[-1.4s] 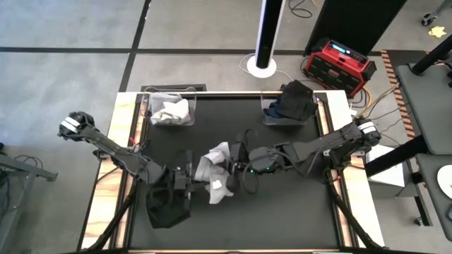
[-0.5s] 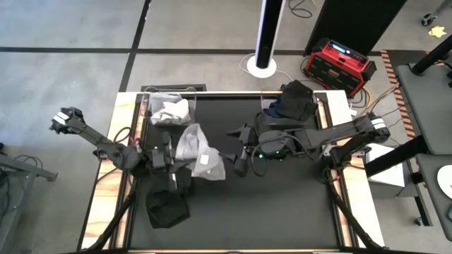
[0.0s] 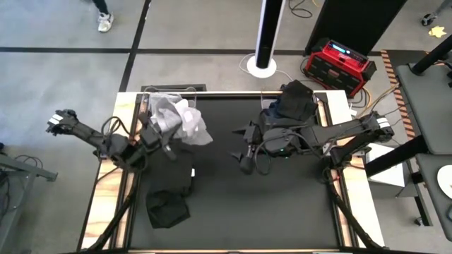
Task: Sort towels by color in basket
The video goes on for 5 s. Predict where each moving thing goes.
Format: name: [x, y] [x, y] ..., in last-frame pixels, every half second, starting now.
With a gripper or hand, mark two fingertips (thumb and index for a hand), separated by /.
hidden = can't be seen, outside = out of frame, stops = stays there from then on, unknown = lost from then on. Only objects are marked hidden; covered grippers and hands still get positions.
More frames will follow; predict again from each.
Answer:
light gray towel: [181, 120] [178, 115] [176, 109] [174, 104] stops
left gripper: [179, 123]/[182, 125] [178, 119]/[181, 121] [177, 115]/[180, 117] [176, 111]/[179, 113] [173, 111]/[176, 113] [171, 112]/[174, 113] [169, 112]/[172, 114] [168, 113]/[171, 115] [168, 111]/[171, 113] stops

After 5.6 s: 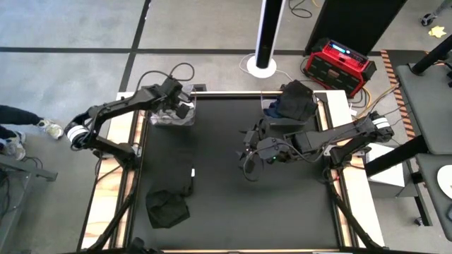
left gripper: [169, 111]/[173, 113] [169, 107]/[173, 108] [173, 98]/[176, 99] [161, 103]/[165, 104] [166, 110]/[170, 112] [166, 111]/[170, 112] [172, 121]/[176, 124] [177, 143]/[183, 148] [169, 167]/[183, 176] [166, 172]/[184, 179] [163, 174]/[184, 184]
right gripper: [239, 131]/[235, 151] [239, 131]/[235, 151] [239, 131]/[235, 151] [239, 132]/[236, 152] [239, 133]/[236, 152] [239, 133]/[236, 153] [237, 140]/[234, 160] [232, 154]/[230, 171] [220, 176]/[222, 183] [222, 185]/[224, 188] [223, 181]/[224, 188]
hand on the right: outside outside outside outside outside outside outside outside outside [14, 51]/[11, 60] [18, 57]/[26, 64]

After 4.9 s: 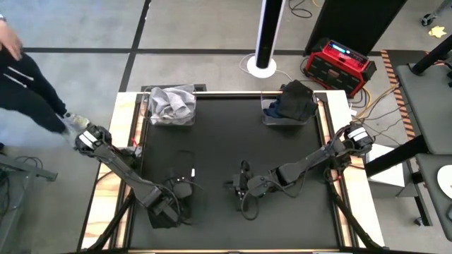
black towel with white tag: [170, 190] [170, 190] [170, 190] [171, 190] [178, 191] [189, 192] [201, 194] [204, 183] [210, 186] [215, 185] [220, 184]
left gripper: [163, 174]/[184, 184] [160, 174]/[183, 186] [164, 176]/[181, 185] [170, 180]/[174, 182] [176, 179]/[179, 181] [185, 177]/[187, 179] [194, 176]/[196, 178] [194, 171]/[196, 174] [197, 176]/[199, 179] [195, 177]/[197, 179] [193, 177]/[195, 179]
right gripper: [222, 182]/[224, 187] [224, 179]/[226, 190] [226, 178]/[227, 191] [226, 177]/[227, 191] [226, 179]/[227, 193] [227, 181]/[226, 197] [227, 183]/[225, 200] [225, 178]/[222, 195] [219, 164]/[218, 183] [226, 166]/[226, 177] [234, 169]/[234, 171]
hand on the left: outside outside [40, 102]/[38, 110] [77, 48]/[77, 58] outside outside outside outside outside outside outside
hand on the right: [11, 51]/[18, 59] [44, 83]/[58, 84] [43, 74]/[51, 74] [74, 37]/[80, 42] outside outside outside outside outside outside outside

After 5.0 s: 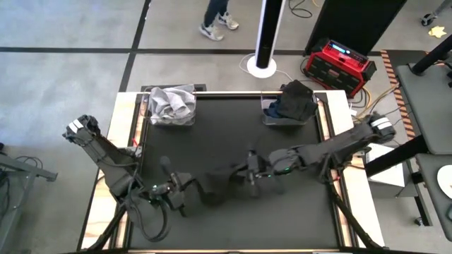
black towel with white tag: [220, 184] [232, 181] [230, 190] [232, 200] [230, 198] [228, 188] [228, 186] stops
left gripper: [193, 177]/[195, 179] [195, 170]/[197, 172] [189, 169]/[191, 171] [192, 181]/[193, 198] [197, 175]/[199, 199] [201, 178]/[200, 199] [208, 181]/[208, 201] [216, 179]/[221, 197] [216, 178]/[220, 191] [213, 176]/[216, 185] [210, 175]/[212, 179]
right gripper: [234, 169]/[234, 171] [244, 168]/[245, 171] [245, 186]/[245, 188] [241, 184]/[242, 187] [241, 183]/[241, 186] [240, 180]/[239, 183] [239, 178]/[239, 180] [239, 176]/[239, 179] [241, 177]/[240, 180] [242, 179]/[242, 182] [244, 181]/[243, 184]

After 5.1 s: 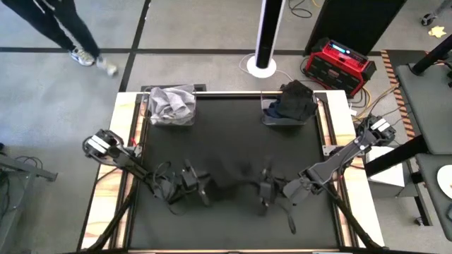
black towel with white tag: [227, 183] [222, 196] [218, 195] [220, 187] [220, 184] [219, 186] [227, 180] [234, 174] [248, 143] [243, 159] [241, 158]
left gripper: [210, 175]/[211, 178] [210, 173]/[211, 176] [204, 166]/[205, 169] [206, 168]/[207, 171] [207, 168]/[208, 171] [206, 166]/[207, 169] [195, 165]/[199, 174] [184, 164]/[191, 179] [188, 174]/[197, 188] [206, 167]/[210, 181] [211, 166]/[220, 180]
right gripper: [244, 181]/[244, 184] [238, 195]/[238, 199] [236, 191]/[236, 211] [234, 178]/[231, 200] [230, 173]/[228, 188] [226, 175]/[226, 179] [236, 167]/[236, 170] [245, 158]/[245, 161] [256, 129]/[256, 132] [249, 139]/[249, 142] [248, 140]/[247, 143]
hand on the right: outside [74, 27]/[81, 30] [76, 40]/[83, 43] [47, 72]/[53, 77] [42, 87]/[43, 92] [57, 85]/[50, 90] [66, 66]/[60, 71] [74, 46]/[70, 51] [29, 66]/[20, 71] outside outside

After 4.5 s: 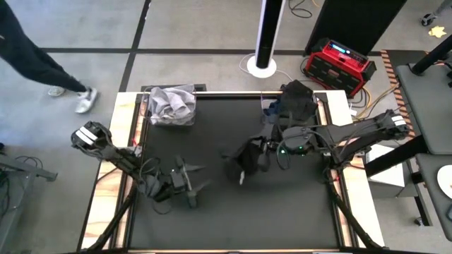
black towel with white tag: [243, 159] [241, 158] [240, 157] [239, 156] [238, 161] [238, 178] [237, 179] [238, 178] stops
left gripper: [206, 167]/[210, 181] [211, 166]/[220, 180] [217, 165]/[230, 178] [222, 165]/[232, 173] [224, 167]/[227, 169] [218, 170]/[220, 172] [215, 170]/[218, 174] [210, 170]/[217, 179] [209, 175]/[215, 186] [209, 180]/[213, 194] [212, 181]/[216, 197]
right gripper: [249, 139]/[249, 142] [248, 140]/[247, 143] [247, 141]/[246, 144] [246, 142]/[246, 145] [247, 147]/[246, 150] [249, 163]/[249, 166] stops

